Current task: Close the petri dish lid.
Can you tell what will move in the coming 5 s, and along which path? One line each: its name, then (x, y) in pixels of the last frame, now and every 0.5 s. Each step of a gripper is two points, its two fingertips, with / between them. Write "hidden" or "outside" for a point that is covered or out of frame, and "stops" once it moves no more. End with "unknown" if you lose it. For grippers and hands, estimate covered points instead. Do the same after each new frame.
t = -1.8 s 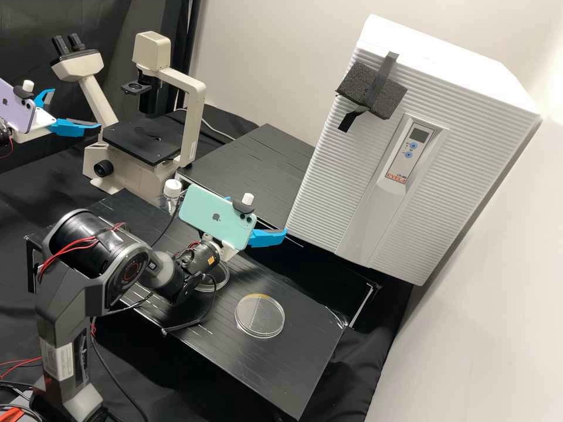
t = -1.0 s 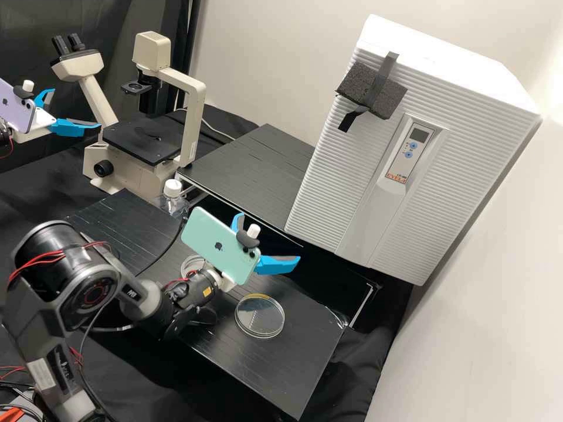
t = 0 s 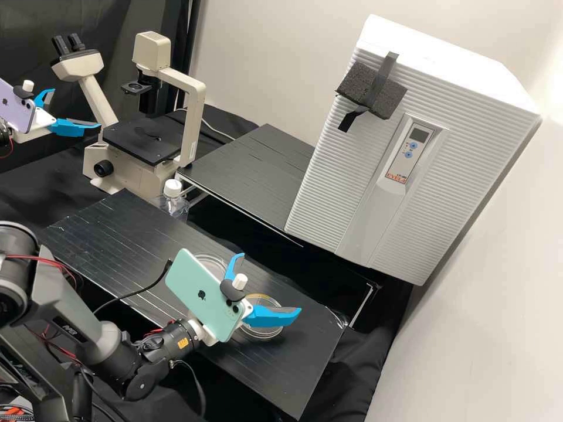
clear petri dish lid: (259, 316) (259, 316) (259, 316) (259, 316) (259, 313) (258, 311) (258, 308) (250, 291) (228, 276) (220, 276) (220, 276)
robot's right gripper: (293, 314)/(242, 262) (296, 331)/(247, 277) (291, 333)/(240, 282) (289, 331)/(242, 284) (288, 327)/(248, 287) (288, 324)/(248, 284) (288, 322)/(249, 283) (285, 316)/(246, 271) (257, 267)/(208, 235) (261, 274)/(198, 235) (247, 259)/(180, 231)

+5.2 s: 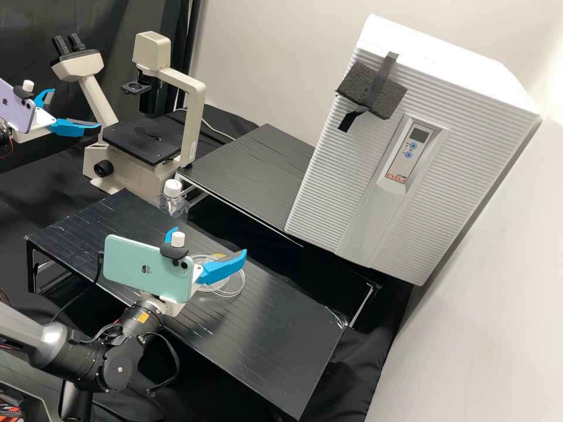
clear petri dish base: (205, 273) (205, 273) (205, 273) (205, 273) (205, 273) (205, 273) (207, 274) (214, 275) (218, 276) stops
robot's right gripper: (242, 260)/(174, 236) (240, 276)/(174, 254) (244, 286)/(178, 262) (243, 292)/(178, 266) (241, 293)/(176, 266) (242, 295)/(177, 265) (238, 289)/(188, 265) (240, 290)/(191, 265) (255, 297)/(192, 264) (256, 299)/(194, 266) (244, 294)/(180, 263)

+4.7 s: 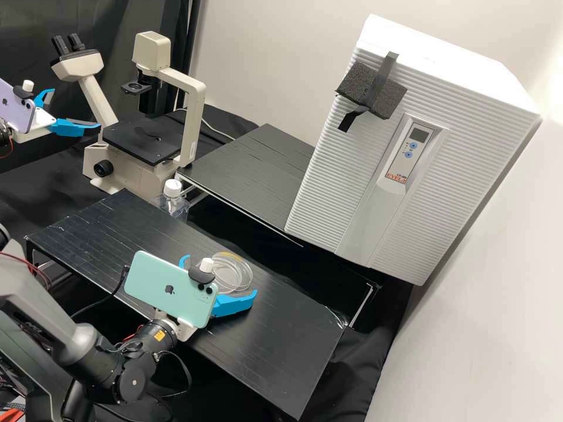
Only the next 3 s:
robot's right gripper: (252, 298)/(189, 265) (243, 293)/(179, 263) (238, 287)/(189, 263) (247, 294)/(184, 262) (245, 291)/(182, 260) (247, 290)/(184, 258) (250, 294)/(188, 260)

